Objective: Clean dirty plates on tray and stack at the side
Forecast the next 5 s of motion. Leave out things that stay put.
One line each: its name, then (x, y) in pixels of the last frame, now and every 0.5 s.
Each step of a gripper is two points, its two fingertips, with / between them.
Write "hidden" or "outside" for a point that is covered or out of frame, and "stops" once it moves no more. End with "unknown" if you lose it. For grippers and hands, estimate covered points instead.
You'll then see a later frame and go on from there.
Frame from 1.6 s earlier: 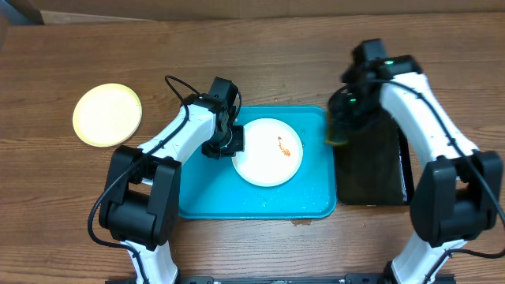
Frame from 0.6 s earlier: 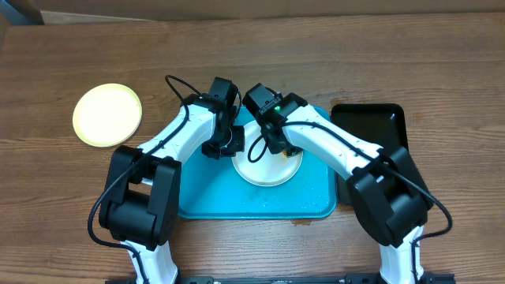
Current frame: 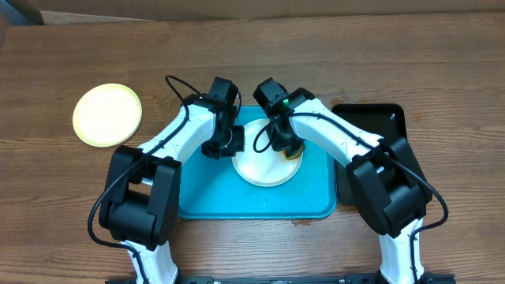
white plate: (267, 152) (267, 152) (267, 152) (267, 152) (267, 152) (267, 152) (265, 155) (292, 114) (352, 101) (400, 96) (374, 105)
green and yellow sponge: (291, 146) (279, 146) (284, 141) (333, 136) (365, 143) (365, 141) (365, 141) (365, 141) hidden hidden hidden
robot's left gripper: (233, 153)/(233, 153) (232, 153)/(232, 153) (231, 153)/(233, 153) (229, 154)/(236, 153) (227, 154)/(237, 153) (228, 156)/(235, 155) (230, 156)/(230, 156) (244, 101)/(244, 101) (334, 102)/(334, 102) (373, 83)/(373, 83) (350, 101)/(351, 101)
robot's right gripper: (291, 142)/(291, 142) (271, 154)/(271, 154) (279, 134)/(279, 134) (357, 128)/(357, 128) (351, 139)/(379, 143) (382, 92)/(416, 109) (414, 88)/(445, 111) stops

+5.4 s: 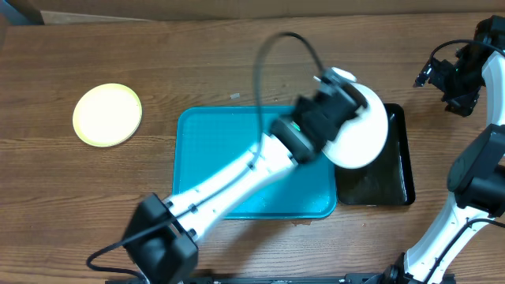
white plate: (353, 125) (225, 88) (113, 87) (93, 105) (101, 116) (107, 114) stops
robot's left gripper: (318, 104)/(318, 104) (201, 80)/(201, 80) (77, 113)/(77, 113) (62, 126)/(62, 126) (56, 140)/(78, 111) (104, 122)/(125, 95) (114, 118)/(136, 92) stops
robot's right gripper: (414, 87)/(445, 110) (414, 87)/(445, 110) (414, 87)/(445, 110) (414, 87)/(445, 110) (414, 87)/(445, 110) (414, 87)/(445, 110) (414, 87)/(445, 110) (414, 87)/(444, 109) (414, 87)/(444, 109) (463, 46)/(503, 74) outside

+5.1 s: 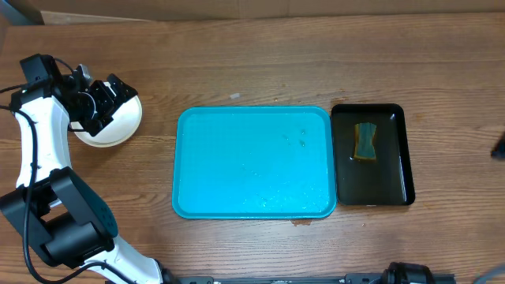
robot's left gripper: (114, 118)/(136, 92) (114, 118)/(136, 93) (114, 118)/(136, 92) (114, 117)/(136, 92) (114, 118)/(136, 92) (114, 118)/(136, 93) (114, 118)/(136, 92) (137, 99)/(172, 83) (125, 97)/(173, 88) (115, 140)/(163, 136) (120, 153)/(165, 154)
robot's right gripper: outside (448, 140)/outside (408, 150)/(455, 147) (377, 156)/(417, 155) (371, 161)/(413, 158) stops

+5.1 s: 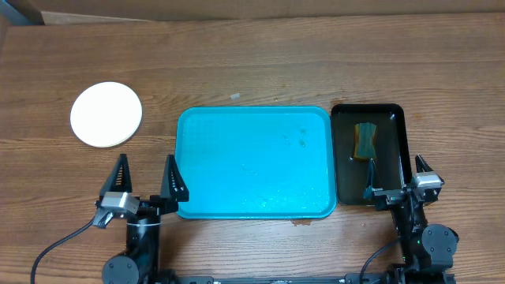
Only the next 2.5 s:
robot's left gripper: (125, 154)/(168, 154) (148, 168)/(185, 164) stops

